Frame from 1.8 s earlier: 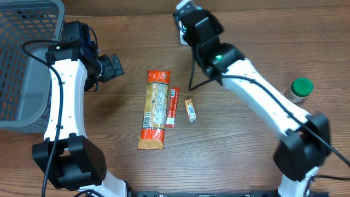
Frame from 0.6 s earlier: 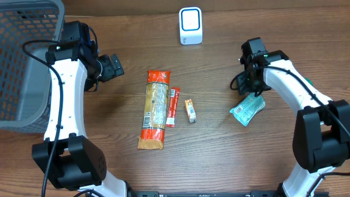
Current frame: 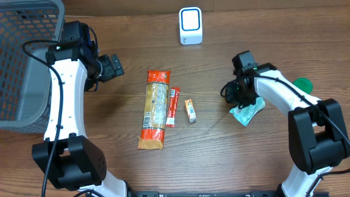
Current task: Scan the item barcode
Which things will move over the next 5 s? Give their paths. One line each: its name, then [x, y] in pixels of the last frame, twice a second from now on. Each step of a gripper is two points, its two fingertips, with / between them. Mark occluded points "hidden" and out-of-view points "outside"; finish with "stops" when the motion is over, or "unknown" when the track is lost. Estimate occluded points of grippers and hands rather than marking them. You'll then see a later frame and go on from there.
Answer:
teal packet: [247, 108] [265, 114] [271, 111] [278, 108] [284, 106] stops
small orange pack: [190, 111] [190, 111] [190, 111] [190, 111] [190, 111] [190, 111] hidden hidden hidden [222, 107] [222, 108]
robot's right gripper: [228, 101]/[236, 102] [242, 113]/[252, 114] [264, 110]/[274, 111] [266, 110]/[277, 111] [219, 99]/[229, 99] [188, 107]/[200, 104] [187, 112]/[198, 109] [196, 113]/[198, 112] [217, 107]/[219, 106] [223, 111]/[229, 109] [216, 114]/[226, 112]

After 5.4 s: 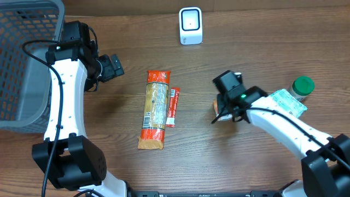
small orange pack: [222, 109] [222, 109] [222, 109] [222, 109] [222, 110] [213, 110] [213, 106] [217, 108] [224, 111] [231, 114] [242, 105]
robot's right gripper: [223, 104]/[236, 103] [225, 108]/[236, 107] [227, 106]/[236, 105] [227, 107]/[235, 107] [226, 107]/[229, 107] [216, 109]/[216, 109] [219, 101]/[219, 101] [220, 105]/[220, 105] [238, 110]/[238, 110] [239, 113]/[239, 113] [248, 103]/[248, 103]

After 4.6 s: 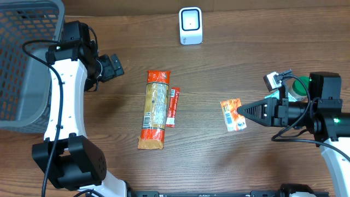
small orange pack: [233, 115] [244, 100] [252, 80] [258, 66] hidden hidden hidden [191, 10] [194, 12] [197, 13] hidden
robot's right gripper: [239, 112]/[239, 112] [252, 102]/[252, 102] [261, 95]/[261, 95] [265, 46]/[265, 46] [230, 12]/[230, 12] [197, 6]/[197, 6] [193, 5]/[193, 5] [191, 12]/[191, 12] [191, 10]/[191, 10] [193, 9]/[193, 9] [205, 20]/[205, 20]

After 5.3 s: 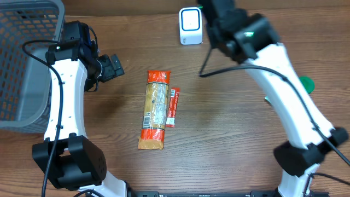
small orange pack: hidden [273, 81] hidden hidden hidden hidden [268, 103] stops
robot's right gripper: [231, 25]/[231, 25] [276, 50]/[276, 50] [280, 92]/[280, 92] [269, 101]/[269, 101] [274, 102]/[274, 102] [274, 97]/[285, 98] [264, 93]/[283, 92] [217, 99]/[232, 102] [185, 123]/[191, 123] [170, 108]/[176, 108] [167, 111]/[167, 111]

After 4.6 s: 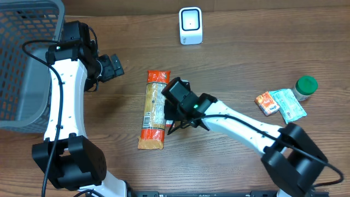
red stick sachet: [173, 107] [173, 107] hidden [177, 111] hidden hidden [196, 117] [196, 117] [198, 116] [199, 111] [197, 112]
robot's right gripper: [169, 111]/[172, 111] [169, 112]/[169, 112] [173, 114]/[173, 114] [179, 116]/[180, 116] [197, 123]/[198, 122] [198, 123]/[205, 118] [206, 128]/[214, 124] [206, 131]/[213, 127] [207, 131]/[213, 128] [210, 129]/[210, 129] [211, 125]/[211, 125]

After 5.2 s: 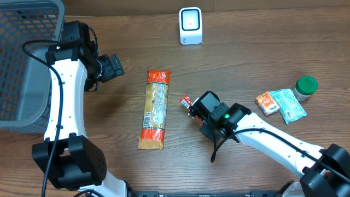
red stick sachet: [196, 113] [198, 118] [200, 121] [203, 118] [206, 116] [204, 115] [197, 119] [194, 128] [198, 114] [208, 79] [204, 35]
robot's right gripper: [211, 125]/[211, 125] [212, 135]/[216, 127] [206, 135]/[213, 129] [206, 136]/[213, 131] [212, 129]/[215, 127] [215, 127]/[215, 127] [212, 133]/[212, 133] [211, 145]/[211, 145] [212, 131]/[212, 131] [223, 99]/[223, 99] [217, 43]/[217, 43]

